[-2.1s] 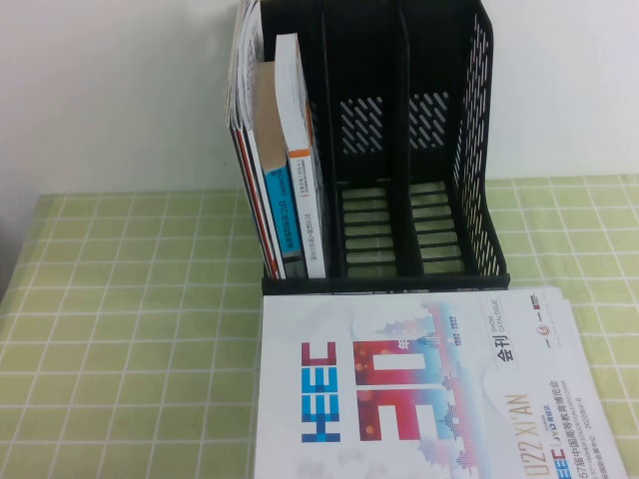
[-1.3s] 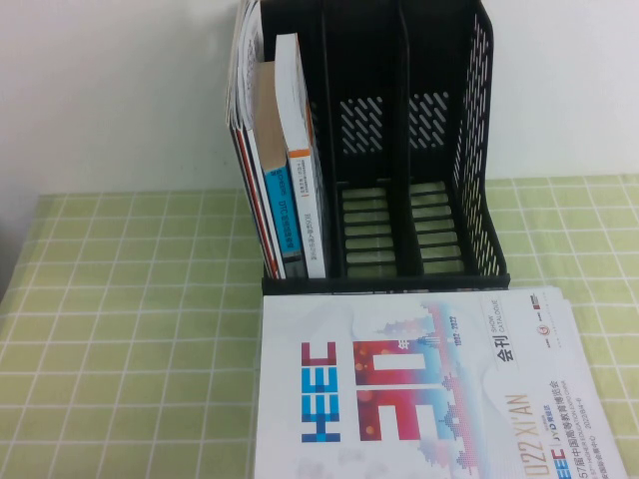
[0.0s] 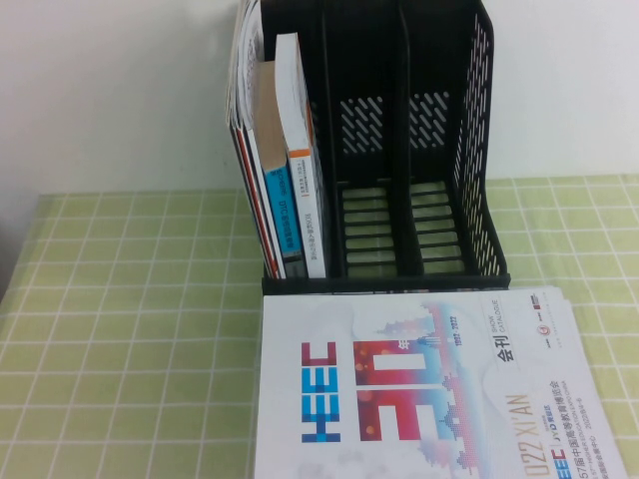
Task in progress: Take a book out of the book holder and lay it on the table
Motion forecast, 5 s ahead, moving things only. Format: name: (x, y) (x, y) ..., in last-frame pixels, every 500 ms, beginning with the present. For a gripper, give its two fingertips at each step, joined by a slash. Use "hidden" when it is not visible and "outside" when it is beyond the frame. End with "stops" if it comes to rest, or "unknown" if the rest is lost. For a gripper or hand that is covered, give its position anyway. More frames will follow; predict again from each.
white and orange ROS book: (304, 160) (304, 160) (304, 160) (304, 160) (302, 160) (298, 159) (295, 159) (302, 158) (312, 156) (314, 156) (317, 133)
robot's left gripper: outside outside (126, 152)/(126, 152) (237, 51)/(237, 51) (259, 86)/(259, 86) (257, 82)/(257, 82) (255, 84)/(255, 84) (260, 85)/(260, 85) (261, 84)/(261, 84) stops
robot's right gripper: outside outside outside (584, 293)/(584, 293) (392, 187)/(400, 182) (294, 157)/(333, 144) (277, 158)/(317, 145) (274, 145)/(315, 134) (272, 172)/(312, 162) (297, 163)/(329, 154) (293, 143)/(308, 136)

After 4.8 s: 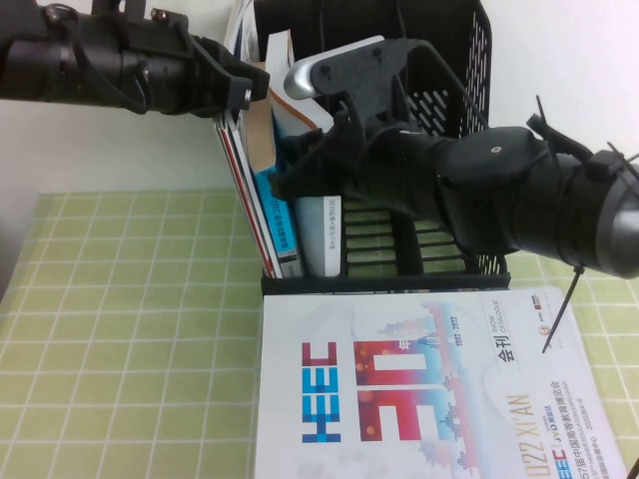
white and orange ROS book: (309, 158) (330, 95) (441, 65) (532, 47) (549, 71) (485, 149) (398, 251) (458, 264) (519, 277) (488, 308) (458, 339)
robot's left gripper: (262, 84)/(262, 84) (266, 74)/(266, 74) outside outside (201, 13)/(201, 13) (206, 31)/(206, 31) (200, 46)/(200, 46) (200, 46)/(200, 46) (199, 49)/(199, 49) (202, 67)/(203, 67) (200, 72)/(200, 72)
robot's right gripper: (288, 156)/(307, 149) (328, 13)/(346, 5) outside outside outside outside (320, 220)/(332, 195) (473, 284)/(476, 256) (491, 238)/(502, 216) (341, 392)/(344, 369) (356, 401)/(366, 349)

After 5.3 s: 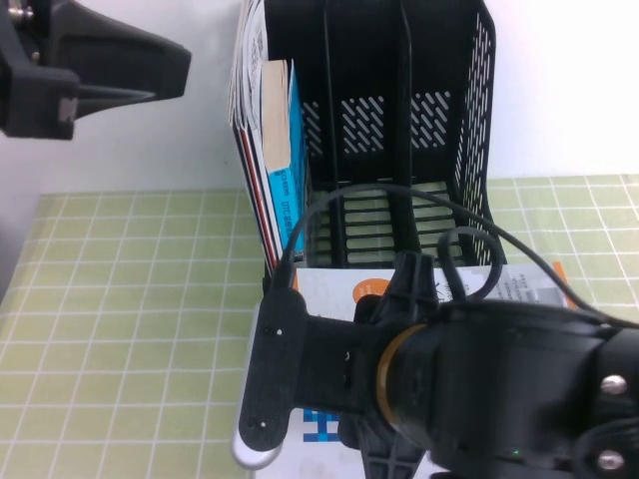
white and orange ROS book: (439, 357) (438, 372) (437, 386) (436, 397) stops
robot's left gripper: (178, 70)/(178, 70) (145, 71)/(145, 71) (100, 247)/(101, 247) (69, 462)/(69, 462) (61, 442)/(61, 442) outside stops
robot's right gripper: (362, 396)/(371, 339) (368, 445)/(373, 363) (390, 412)/(390, 407) (492, 454)/(492, 453) outside (577, 463)/(577, 463) outside outside outside outside outside

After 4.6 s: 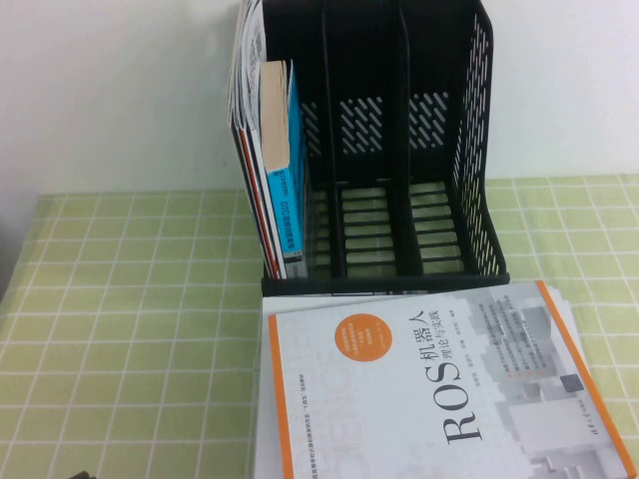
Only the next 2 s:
robot's left gripper: outside outside (41, 448)/(41, 448) outside outside

